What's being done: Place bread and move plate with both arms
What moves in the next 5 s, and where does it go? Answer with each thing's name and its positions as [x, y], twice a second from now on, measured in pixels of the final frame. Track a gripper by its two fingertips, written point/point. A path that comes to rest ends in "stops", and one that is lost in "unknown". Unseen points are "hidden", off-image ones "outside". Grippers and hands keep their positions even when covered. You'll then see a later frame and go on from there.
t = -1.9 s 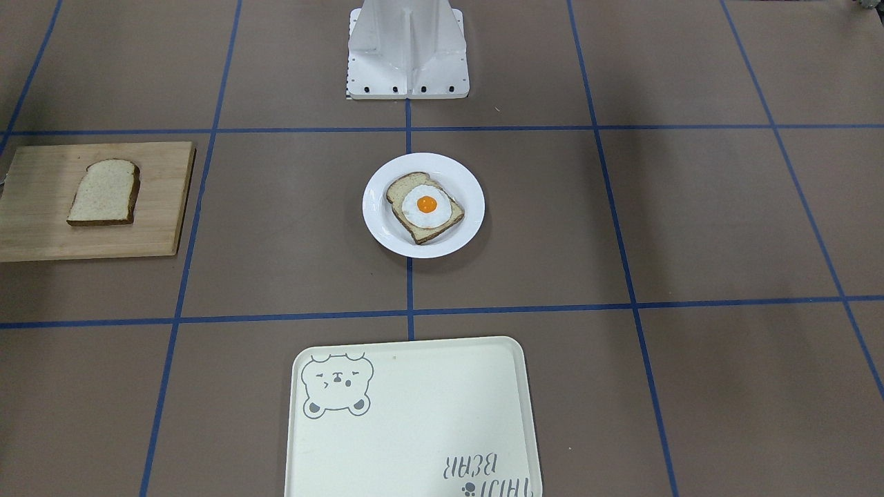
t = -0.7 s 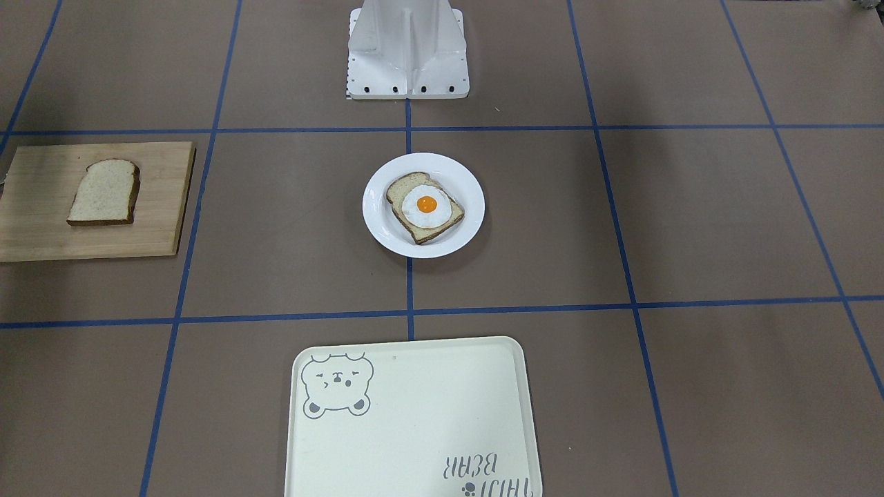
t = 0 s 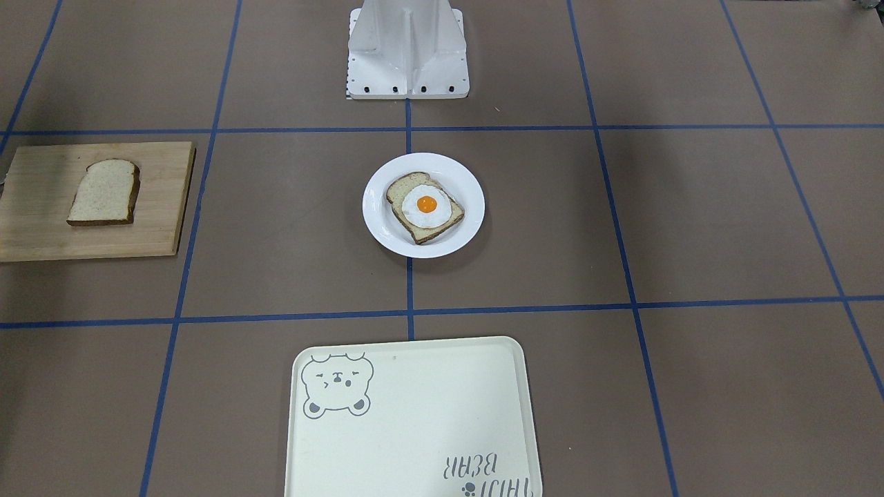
plain bread slice: [105, 192] [105, 192] [105, 192] [105, 192] [105, 192] [105, 192] [108, 191] [124, 190] [158, 211] [210, 219] [321, 187]
robot's right gripper: outside outside [29, 211]/outside [89, 201]/[44, 207] [100, 202]/[63, 207] [91, 207]/[57, 210] [84, 211]/[77, 212] [87, 201]/[85, 201] [94, 198]/[93, 199] [177, 214]/[177, 214] [314, 187]/[314, 187]

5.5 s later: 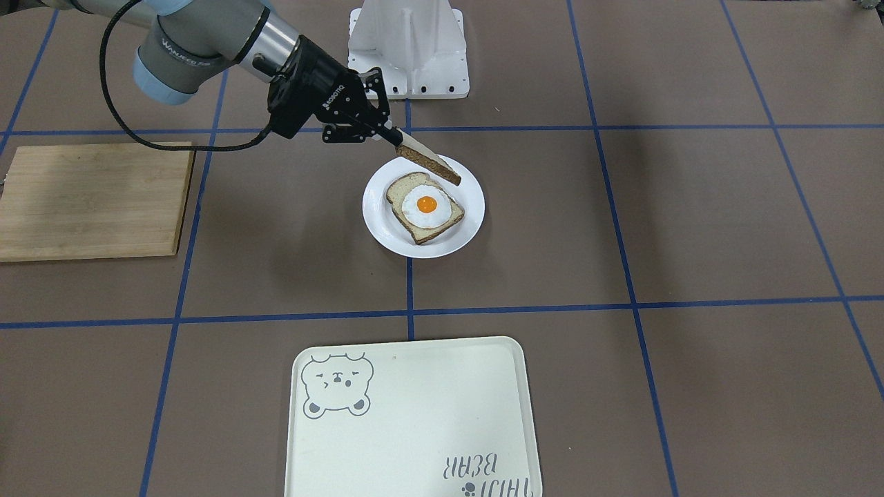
plain bread slice: [427, 156] [428, 152] [430, 150] [431, 163] [433, 176] [433, 191] [431, 208] stops
robot's left gripper: outside outside outside outside outside outside outside outside outside [836, 229]/[789, 214] [639, 236]/[597, 225]
robot's right gripper: [399, 142]/[399, 143] [402, 145]/[402, 145] [406, 139]/[406, 140] [409, 152]/[409, 152] [414, 169]/[414, 169] [414, 195]/[413, 195] [414, 203]/[397, 218] [393, 215]/[349, 241] [260, 274]/[202, 289] [62, 275]/outside outside

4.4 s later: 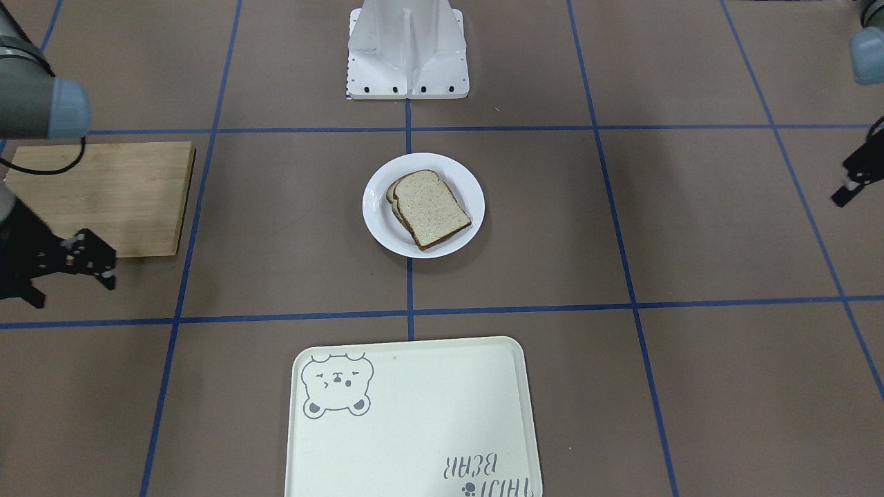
plain bread slice: [431, 208] [431, 208] [431, 208] [431, 208] [431, 208] [431, 205] [427, 197] [419, 190] [411, 183] [409, 188] [420, 261]
round white plate: [424, 204] [424, 204] [424, 204] [424, 204] [424, 204] [423, 202] [420, 199] [415, 196] [410, 194] [408, 199] [422, 272]
bread slice with fried egg: [424, 207] [424, 207] [424, 207] [424, 207] [424, 207] [424, 205] [422, 202] [417, 200] [413, 198] [409, 204] [421, 275]
robot's left gripper: outside/[835, 206] [681, 238]/[640, 227] [537, 216]/[497, 205] [491, 192]/[458, 179] [479, 191]/[456, 181] [475, 194]/[458, 186] [465, 192]/[458, 188] [457, 179]/[454, 177] [454, 174]/[453, 173] [451, 172]/[450, 171] [451, 207]/[450, 206]
robot's right gripper: [110, 284]/[45, 301] outside outside outside stops

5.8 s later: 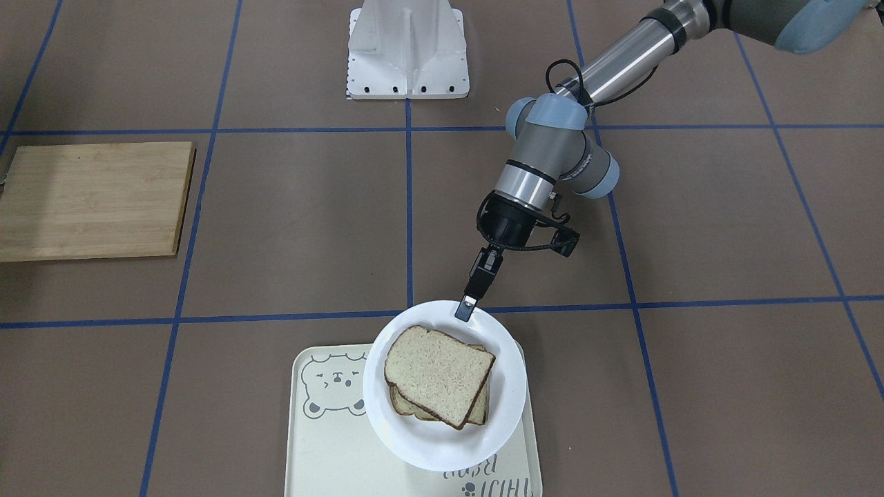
plain bread slice: [438, 374] [424, 411] [421, 416] stops
round white plate: [445, 385] [432, 417] stops
bread slice with fried egg: [439, 385] [428, 415] stops
robot's left gripper: [461, 318]/[461, 319] [443, 356]/[443, 357] [437, 353]/[431, 364] [449, 317]/[426, 332] [524, 264]/[486, 273] [657, 223]/[599, 225] [869, 221]/[797, 220] outside/[878, 195] outside/[876, 164] outside outside

